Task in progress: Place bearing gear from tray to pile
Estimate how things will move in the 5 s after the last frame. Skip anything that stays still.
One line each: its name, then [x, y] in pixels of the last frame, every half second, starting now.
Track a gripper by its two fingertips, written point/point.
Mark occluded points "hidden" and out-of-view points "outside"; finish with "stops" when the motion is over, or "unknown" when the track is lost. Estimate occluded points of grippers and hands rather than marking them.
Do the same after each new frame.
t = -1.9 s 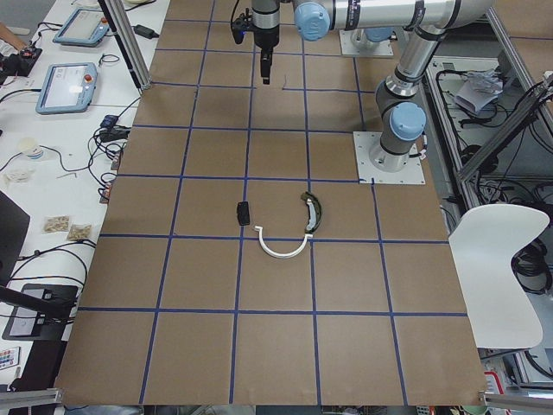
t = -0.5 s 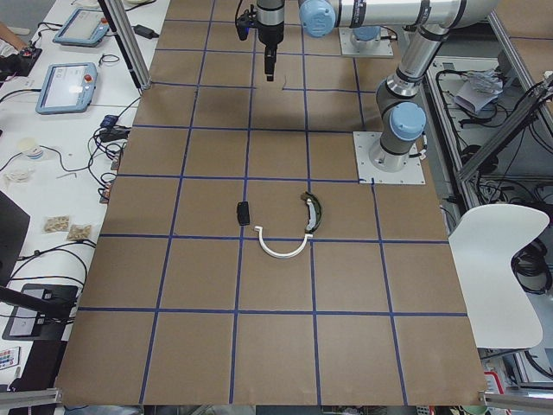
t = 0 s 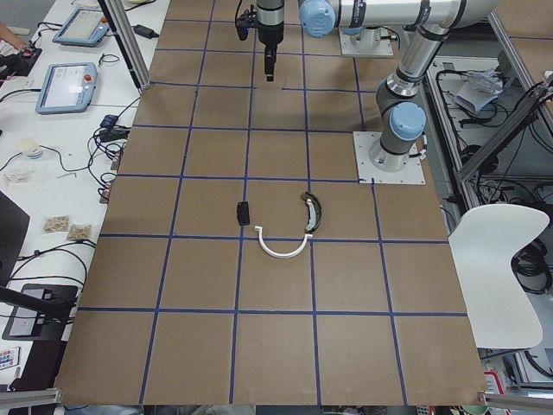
robot's right gripper: outside outside outside outside outside outside outside outside outside [253, 28]/[249, 25] [249, 62]/[248, 58]

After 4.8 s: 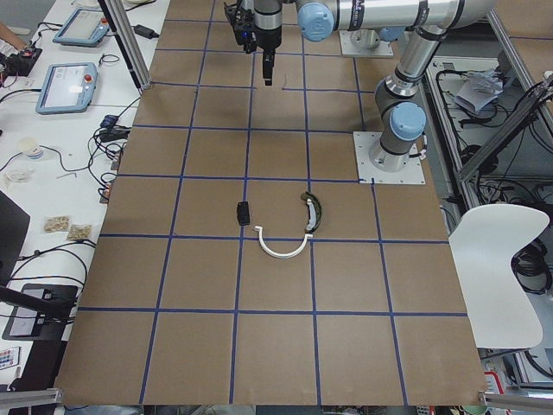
small black bearing gear: hidden [249, 63] [253, 68] [259, 77] [264, 84] [264, 84] [264, 84] [264, 84] [264, 84] [264, 84] [258, 84]
robot's left gripper: [269, 86]/[271, 69] [268, 85]/[270, 68] [265, 93]/[266, 76] [249, 97]/[251, 80] [246, 90]/[250, 76] [250, 86]/[257, 73] [254, 88]/[261, 76] [257, 90]/[265, 77] [259, 90]/[267, 78] [263, 88]/[265, 85] [258, 84]/[259, 82]
robot's right gripper: [249, 55]/[247, 51] [250, 63]/[248, 59] [253, 40]/[246, 29] outside outside outside outside outside outside stops

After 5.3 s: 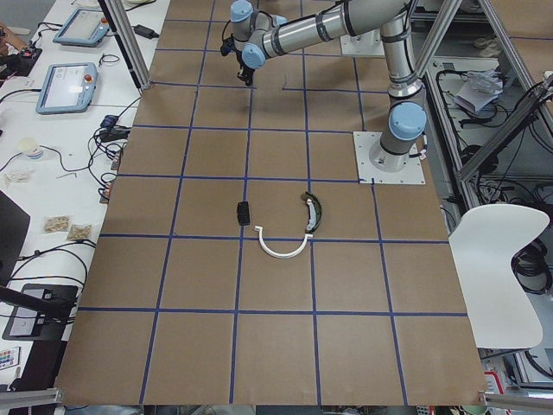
small black bearing gear: [249, 83] [248, 125] [247, 166] [249, 200] [260, 209] [263, 218] [264, 227] stops
robot's left gripper: [241, 92]/[242, 90] [225, 132]/[226, 130] [242, 185]/[243, 182] [262, 208]/[263, 204] [266, 210]/[267, 207] [267, 213]/[270, 204] [265, 214]/[272, 192] [252, 188]/[259, 168] [237, 150]/[244, 132] [232, 124]/[238, 107] [236, 104]/[242, 89]
robot's right gripper: outside outside outside outside outside [257, 41]/[257, 37] [257, 66]/[258, 63] [256, 71]/[257, 67] [254, 68]/[256, 55] [251, 20]/[252, 7] outside

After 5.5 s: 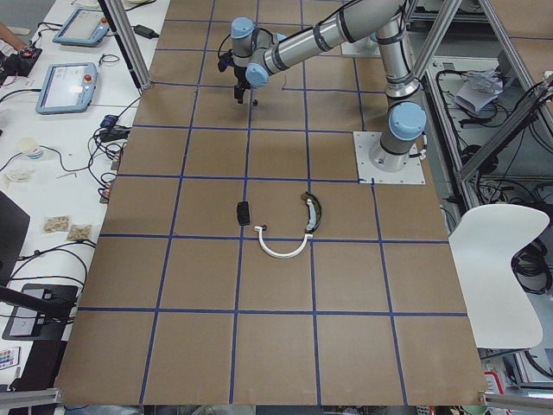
small black bearing gear: [255, 102] [255, 102] [255, 102] [254, 102] [251, 105] [235, 118] [241, 144] [252, 174] [262, 205] [265, 215] [267, 221]
robot's left gripper: [241, 104]/[248, 90] [247, 108]/[254, 94] [250, 110]/[256, 98] [252, 108]/[255, 102] [250, 104]/[252, 101] [237, 115]/[238, 111] [236, 161]/[237, 156] [258, 200]/[259, 194] [266, 212]/[266, 207] [268, 218]/[269, 212] [267, 221]/[268, 215]

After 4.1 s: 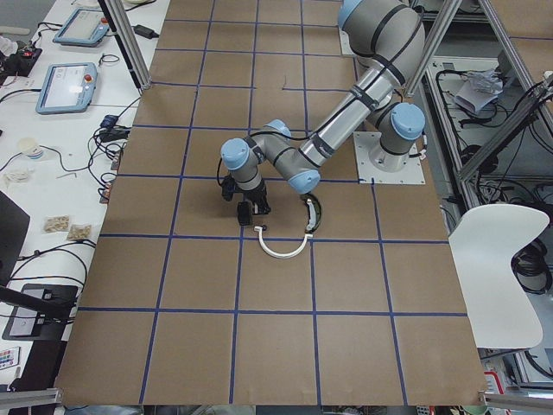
small black bearing gear: [264, 211] [266, 216] [267, 221] stops
robot's left gripper: [266, 214]/[267, 208] [268, 218]/[269, 213] [267, 222]/[269, 214] [266, 223]/[270, 202] [267, 220]/[271, 199] [269, 212]/[271, 198] [262, 199]/[266, 187] [242, 151]/[248, 133] [247, 104]/[253, 87] [261, 81]/[264, 62] [262, 84]/[265, 67]

